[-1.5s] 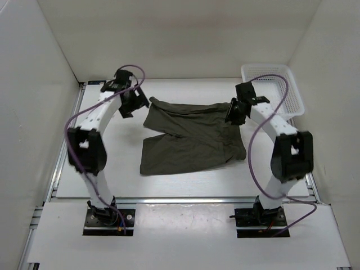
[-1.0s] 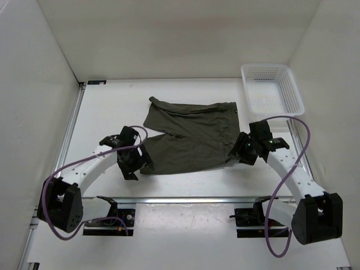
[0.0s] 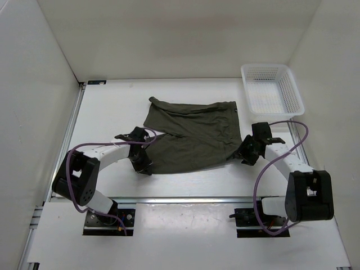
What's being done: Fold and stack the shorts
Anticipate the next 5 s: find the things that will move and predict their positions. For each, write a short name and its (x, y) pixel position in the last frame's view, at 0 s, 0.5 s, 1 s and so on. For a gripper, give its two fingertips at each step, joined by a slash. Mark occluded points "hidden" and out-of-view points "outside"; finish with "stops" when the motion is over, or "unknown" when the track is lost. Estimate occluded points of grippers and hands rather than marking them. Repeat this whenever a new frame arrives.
olive green shorts: (193, 137) (193, 136) (193, 136) (193, 136) (193, 136) (194, 137) (197, 141) (198, 135) (197, 124) stops
robot's left gripper: (150, 173)/(150, 173) (148, 168)/(149, 167) (151, 174)/(155, 171) (150, 174)/(153, 172) (145, 176)/(156, 170) (150, 173)/(150, 173) (144, 164)/(144, 164) (151, 123)/(151, 123) (152, 101)/(159, 98) (140, 119)/(154, 113) (145, 145)/(160, 139)
robot's right gripper: (235, 156)/(242, 161) (233, 147)/(243, 155) (237, 153)/(240, 155) (239, 153)/(239, 153) (239, 153)/(239, 153) (240, 154)/(240, 154) (248, 158)/(248, 158) (249, 130)/(249, 130) (240, 106)/(245, 109) (237, 120)/(247, 125) (234, 130)/(245, 136)

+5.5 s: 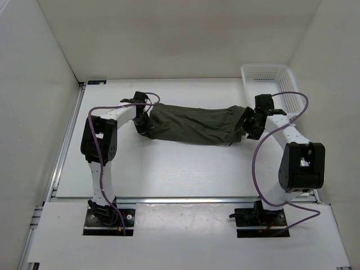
olive green shorts: (196, 124) (187, 125) (174, 132) (173, 132) (174, 132) (179, 131) (191, 136) (197, 138) (187, 138) (174, 142) (174, 142)
robot's left gripper: (151, 137)/(151, 137) (140, 136)/(140, 136) (125, 141)/(126, 140) (115, 145)/(129, 135) (127, 144)/(131, 142) (137, 107)/(137, 107) (192, 114)/(192, 114) (205, 136)/(205, 136) (160, 115)/(160, 115) (118, 159)/(132, 147) (119, 151)/(133, 141)
robot's right gripper: (235, 129)/(247, 137) (231, 133)/(231, 133) (221, 137)/(221, 137) (220, 132)/(224, 134) (223, 132)/(227, 133) (227, 132)/(231, 133) (231, 132)/(235, 133) (236, 134)/(240, 136) (222, 141)/(232, 144) (219, 138)/(229, 140) (219, 138)/(228, 141)

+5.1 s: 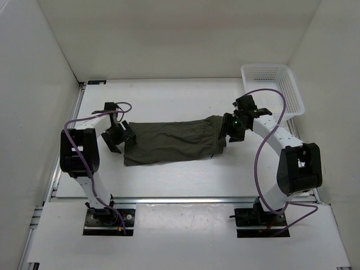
olive green shorts: (174, 142) (172, 139) (168, 132) (181, 136) (190, 141) (194, 142) (197, 143) (196, 143) (196, 142) (195, 139) (194, 136)
robot's left gripper: (121, 152)/(134, 143) (135, 147)/(135, 147) (131, 113)/(131, 113) (173, 110)/(173, 110) (202, 135)/(202, 135) (205, 133)/(205, 133) (206, 134)/(206, 134) (212, 135)/(212, 135) (199, 132)/(216, 133) (172, 133)/(172, 133) (172, 133)/(172, 133)
robot's right gripper: (219, 138)/(229, 140) (220, 138)/(230, 140) (223, 136)/(233, 138) (224, 137)/(234, 139) (227, 143)/(238, 146) (222, 143)/(233, 147) (221, 142)/(221, 142) (218, 142)/(218, 142) (217, 142)/(219, 143) (231, 132)/(231, 132) (201, 126)/(201, 126)

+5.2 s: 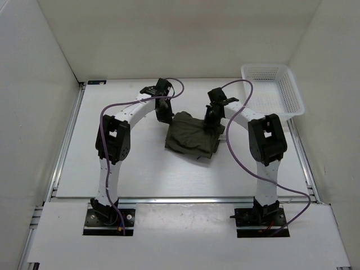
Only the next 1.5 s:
robot's left gripper: (171, 124)/(171, 124) (170, 124)/(170, 124) (174, 140)/(174, 140) (148, 115)/(167, 113)
robot's right gripper: (205, 129)/(205, 129) (209, 119)/(209, 119) (208, 143)/(208, 143) (227, 106)/(248, 112)

